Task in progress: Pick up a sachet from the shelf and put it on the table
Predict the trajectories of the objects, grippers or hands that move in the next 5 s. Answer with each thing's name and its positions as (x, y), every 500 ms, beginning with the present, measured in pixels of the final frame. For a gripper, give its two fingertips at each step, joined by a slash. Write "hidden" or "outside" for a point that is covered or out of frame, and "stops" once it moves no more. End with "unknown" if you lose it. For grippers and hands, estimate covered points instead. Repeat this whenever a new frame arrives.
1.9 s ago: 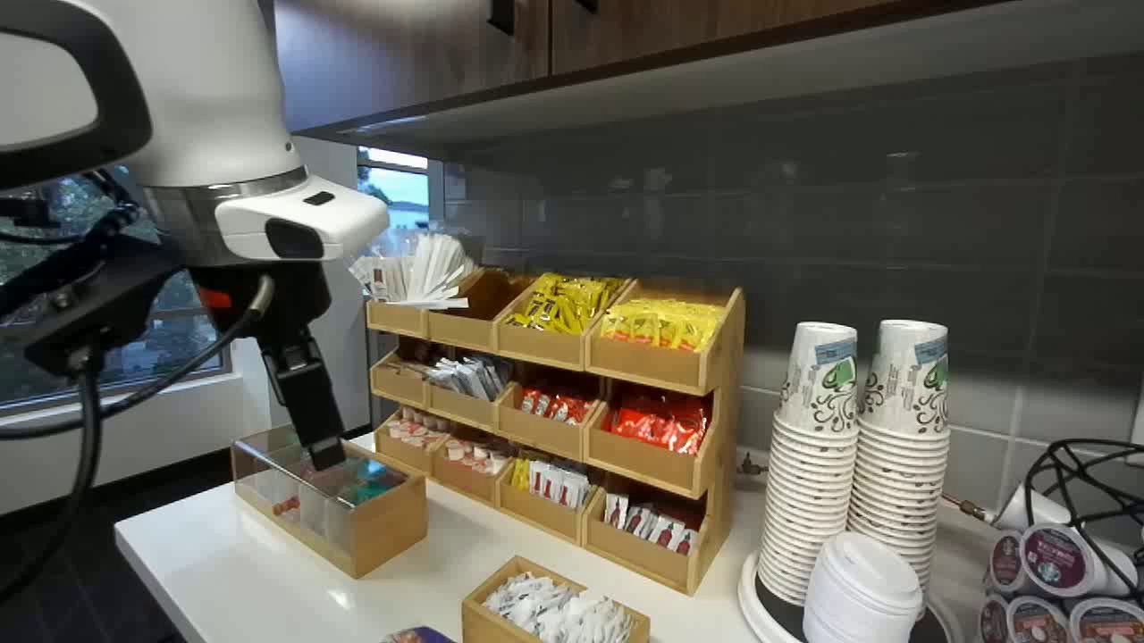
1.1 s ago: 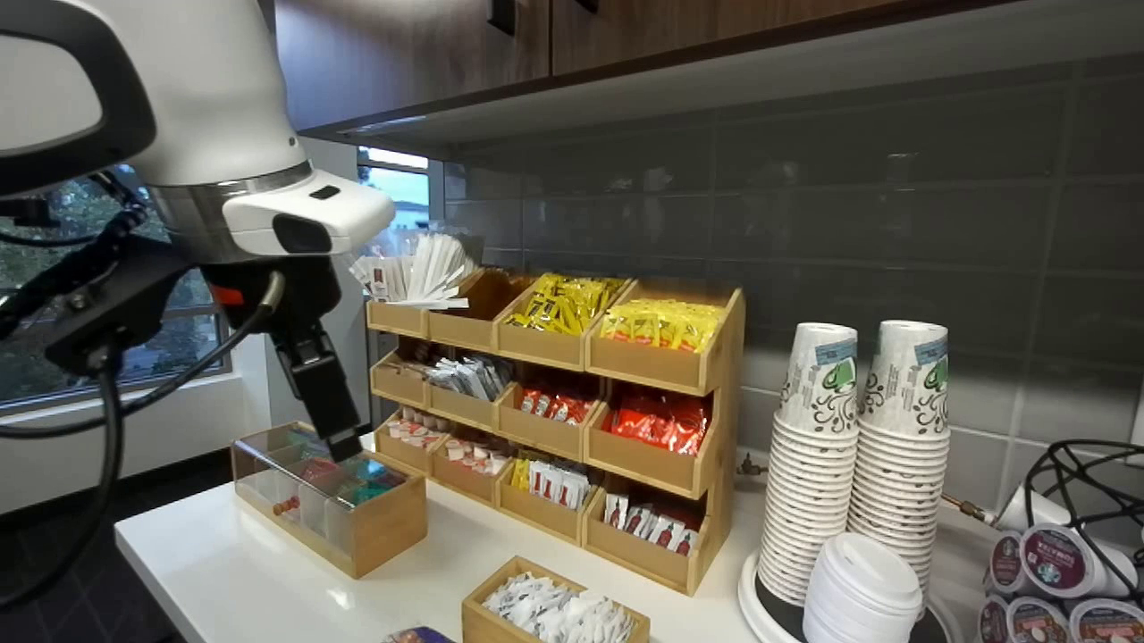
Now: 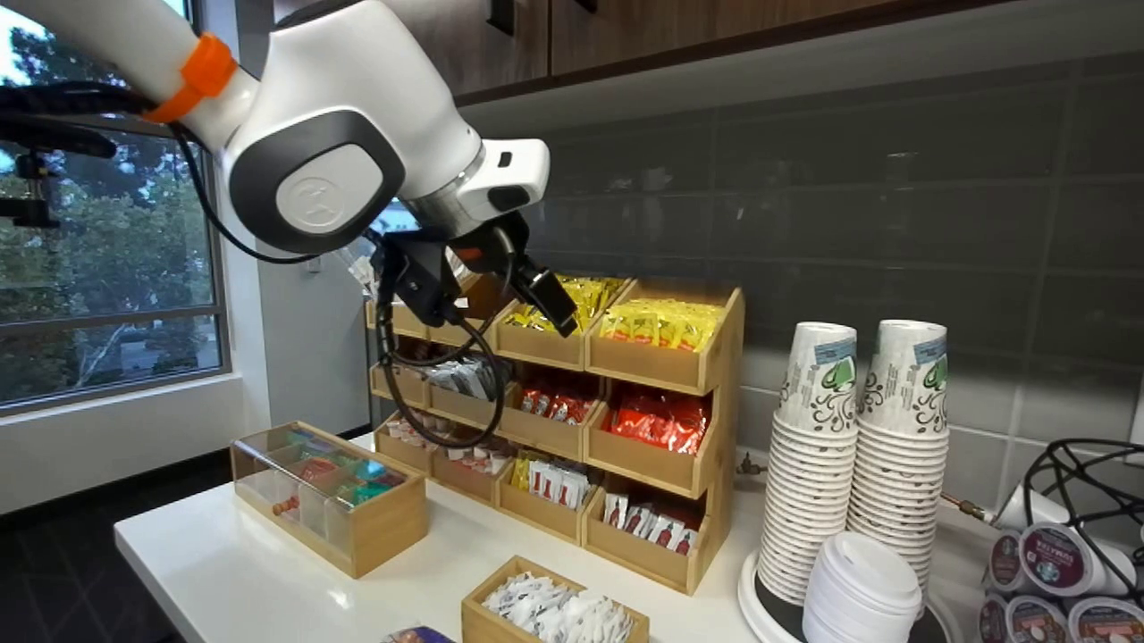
gripper: (568, 332)/(528, 302) (609, 309)/(567, 283) (646, 309)/(601, 286) (678, 322)/(632, 298) (695, 334)/(651, 312) (686, 338)/(644, 315) (673, 325)/(629, 301) (666, 333)/(641, 319) (657, 323)/(657, 323) (664, 321)/(649, 312) (666, 330)/(627, 308)

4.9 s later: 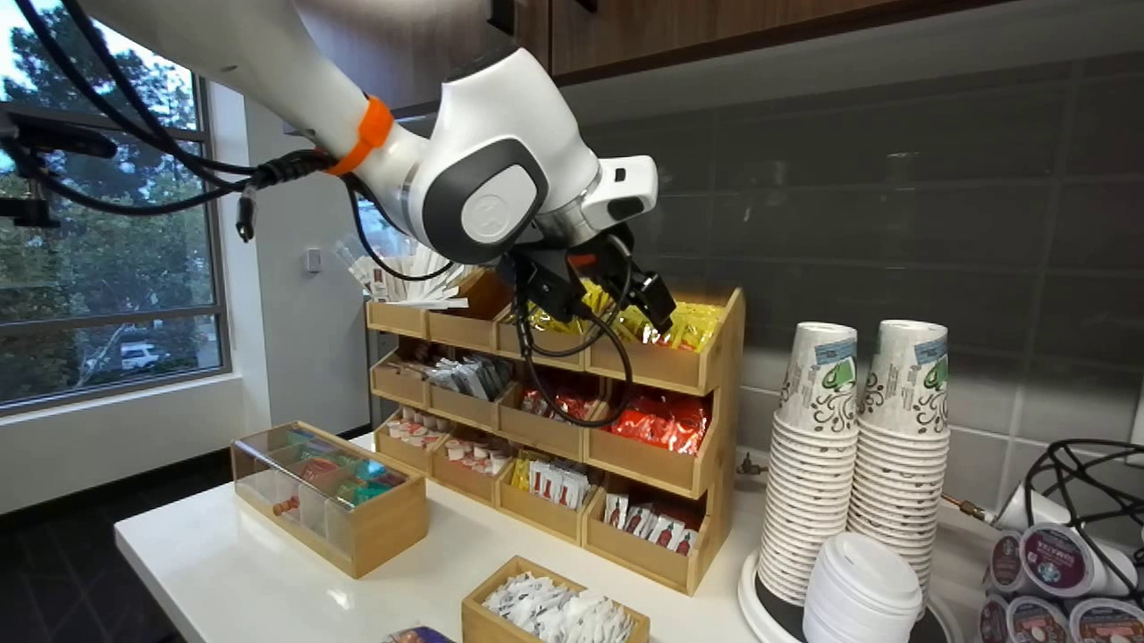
gripper: (666, 328)/(630, 308) (660, 338)/(618, 313) (650, 342)/(618, 320) (651, 342)/(637, 333) (638, 335)/(637, 335) (627, 323)/(626, 322) (636, 319)/(612, 302) (641, 332)/(602, 307) (636, 335)/(608, 315) (627, 335)/(615, 326) (621, 327)/(621, 327)

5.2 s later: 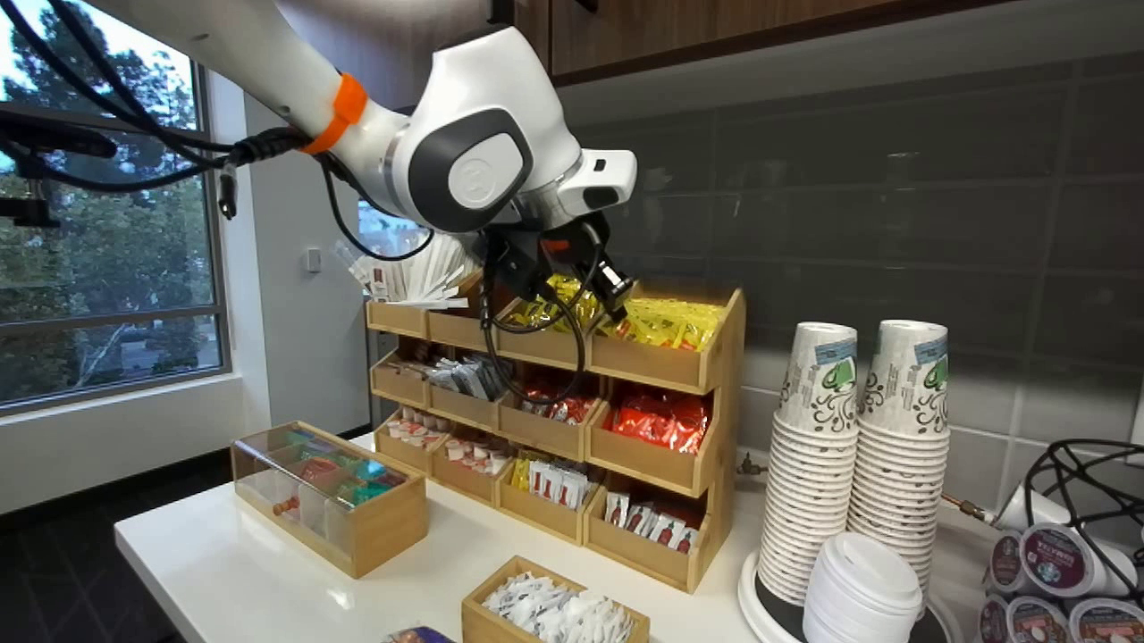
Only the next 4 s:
yellow sachet: (626, 330) (583, 341) (540, 352) (496, 368) (443, 437) (413, 485) (399, 522) (383, 567) (374, 595)
gripper: (621, 319)/(621, 319) (600, 279)/(600, 279) (553, 278)/(552, 278) (489, 348)/(489, 347) (433, 420)/(432, 420) (408, 470)/(407, 469) (403, 497)/(399, 483) (409, 508)/(397, 458) (420, 474)/(399, 418)

